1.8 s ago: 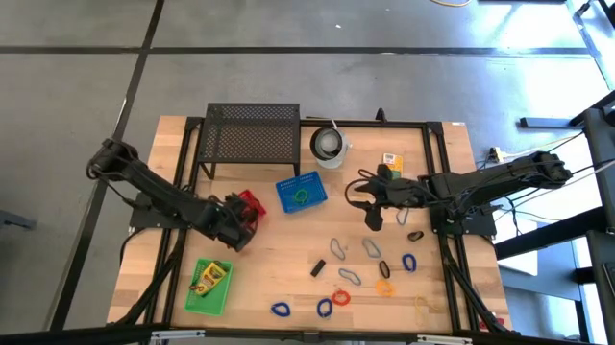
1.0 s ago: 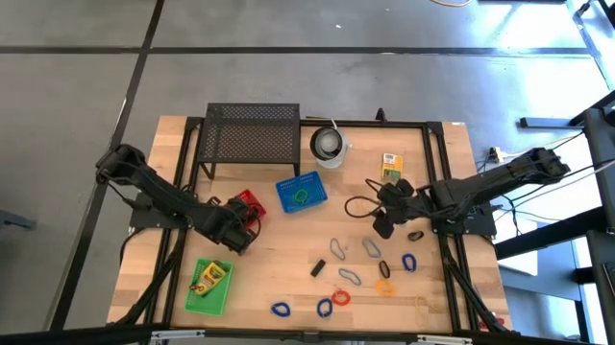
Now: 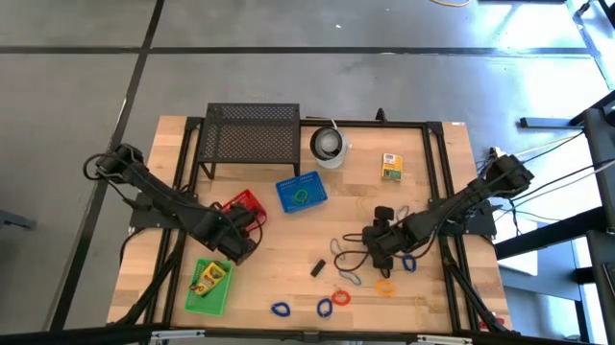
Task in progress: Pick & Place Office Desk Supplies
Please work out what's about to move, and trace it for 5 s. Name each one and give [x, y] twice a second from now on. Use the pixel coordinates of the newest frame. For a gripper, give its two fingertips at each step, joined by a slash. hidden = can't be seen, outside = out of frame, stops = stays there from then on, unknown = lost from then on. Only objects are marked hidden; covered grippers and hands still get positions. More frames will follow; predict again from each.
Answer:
gray hair tie: hidden hidden hidden [348, 229] [338, 227] [333, 227] [332, 227] [329, 226] hidden hidden hidden
robot's left gripper: [239, 225]/[245, 232] [241, 225]/[247, 231] [251, 220]/[256, 226] [287, 217]/[291, 227] [317, 221]/[323, 236] [329, 218]/[334, 231] [333, 229]/[333, 229] [332, 228]/[332, 228] [294, 212]/[294, 212] [243, 218]/[243, 218] [237, 224]/[238, 224]
robot's right gripper: [370, 244]/[370, 232] [367, 246]/[367, 242] [364, 240]/[364, 240] [345, 221]/[345, 221] [332, 220]/[332, 219] [329, 221]/[329, 220] [328, 226]/[328, 225] [330, 228]/[330, 221] [334, 241]/[333, 223] stops

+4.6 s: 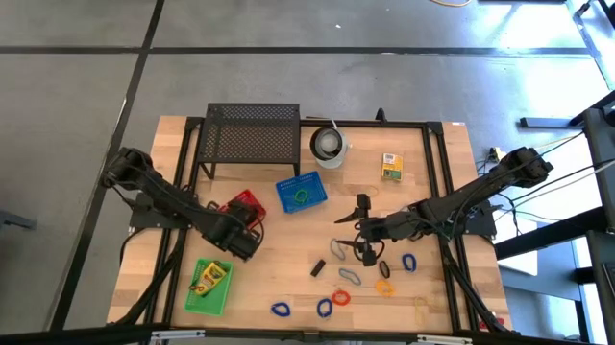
wide black band: [318, 267] [318, 267] [318, 267] [318, 268] [319, 268] [319, 268] [317, 261] [315, 253] [313, 244] hidden hidden
robot's left gripper: [238, 220]/[238, 220] [236, 223]/[239, 225] [241, 218]/[247, 223] [288, 229]/[292, 237] [311, 245]/[313, 258] [316, 261]/[316, 274] [319, 264]/[319, 277] [319, 268]/[319, 268] [315, 245]/[315, 245] [301, 233]/[301, 233] [254, 215]/[254, 215]

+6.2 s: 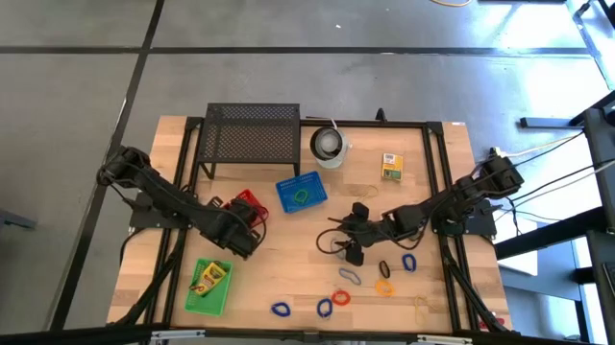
gray hair tie: [337, 249] [337, 249] [335, 250] [329, 247] [319, 242] [316, 233] [316, 233] [315, 232] [314, 232] hidden hidden
robot's left gripper: [238, 215]/[245, 221] [246, 218]/[253, 224] [260, 225]/[266, 232] [276, 229]/[280, 238] [291, 233]/[295, 245] [304, 227]/[309, 239] [313, 222]/[318, 232] [314, 229]/[314, 230] [314, 229]/[314, 229] [293, 218]/[293, 218] [247, 209]/[247, 209]
robot's right gripper: [336, 243]/[338, 229] [334, 245]/[335, 231] [335, 243]/[335, 241] [329, 240]/[329, 240] [316, 234]/[316, 234] [313, 226]/[313, 225] [313, 226]/[313, 225] [313, 229]/[313, 229] [313, 239]/[313, 225] [328, 246]/[328, 226] [330, 244]/[330, 227]

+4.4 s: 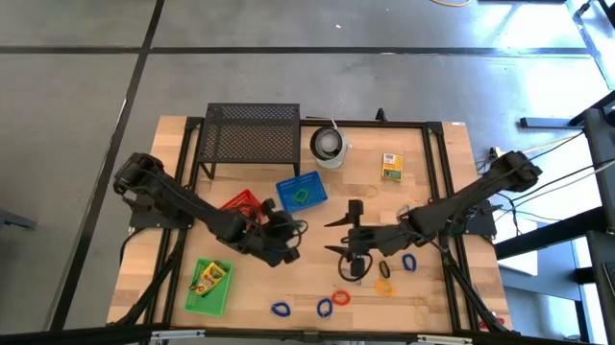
black hair tie: [384, 269] [384, 269] [384, 269] [384, 269] [384, 269] hidden hidden hidden [340, 253] [336, 256] [328, 260]
robot's left gripper: [301, 222]/[301, 222] [251, 207]/[251, 207] [239, 213]/[239, 213] [236, 211]/[241, 215] [250, 208]/[256, 213] [267, 227]/[273, 233] [273, 234]/[277, 241] [273, 233]/[278, 240] [280, 226]/[284, 233] [302, 246]/[304, 255] [320, 250]/[322, 264]
robot's right gripper: [325, 246]/[325, 226] [330, 244]/[330, 227] [330, 244]/[330, 227] [330, 244]/[330, 227] [350, 248]/[351, 233] [371, 265]/[376, 252] [382, 270]/[389, 260] [385, 266]/[387, 264] [360, 251]/[360, 251] [322, 254]/[322, 253] [323, 261]/[322, 260]

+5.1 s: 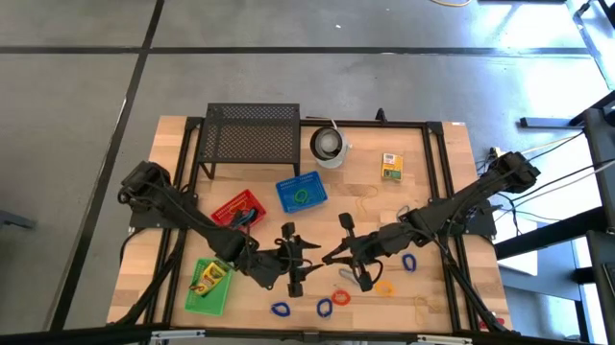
black hair tie: [327, 261] [323, 262] [321, 261] [324, 256] [313, 239] hidden hidden hidden hidden hidden hidden
robot's left gripper: [321, 248]/[323, 264] [329, 248]/[331, 267] [328, 248]/[330, 259] [329, 255]/[329, 255] [316, 239]/[316, 239] [255, 214]/[255, 214] [233, 220]/[233, 220] [234, 220]/[237, 223] [234, 217]/[240, 225] [236, 212]/[243, 219] [248, 215]/[254, 223]
robot's right gripper: [323, 261]/[322, 260] [318, 264]/[317, 262] [317, 262]/[317, 260] [317, 258]/[316, 255] [337, 253]/[334, 236] [354, 255]/[352, 239] [379, 235]/[384, 223] [411, 238]/[419, 229] [414, 240]/[420, 230] [413, 244]/[418, 235] [416, 241]/[416, 240]

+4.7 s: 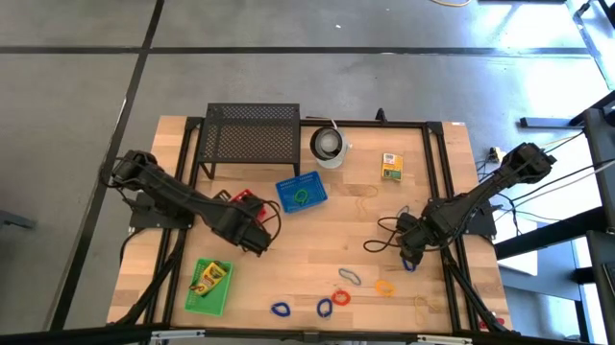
small black band: hidden hidden [359, 254] [344, 253] [331, 259] [331, 255] [332, 257] [335, 251] [336, 247] hidden hidden
robot's left gripper: [241, 212]/[248, 220] [256, 217]/[262, 225] [283, 224]/[288, 234] [315, 241]/[318, 257] [333, 246]/[334, 263] [334, 249]/[335, 258] [334, 255]/[334, 256] [331, 252]/[331, 253] [333, 243]/[333, 244] [278, 218]/[278, 218] [249, 215]/[249, 216]
robot's right gripper: [414, 244]/[418, 237] [408, 244]/[408, 243] [360, 260]/[360, 259] [346, 260]/[345, 259] [332, 262]/[332, 261] [332, 262]/[331, 261] [331, 260]/[331, 258] [337, 252]/[334, 239] [349, 235]/[349, 219] [352, 230]/[353, 217] [352, 229]/[353, 216]

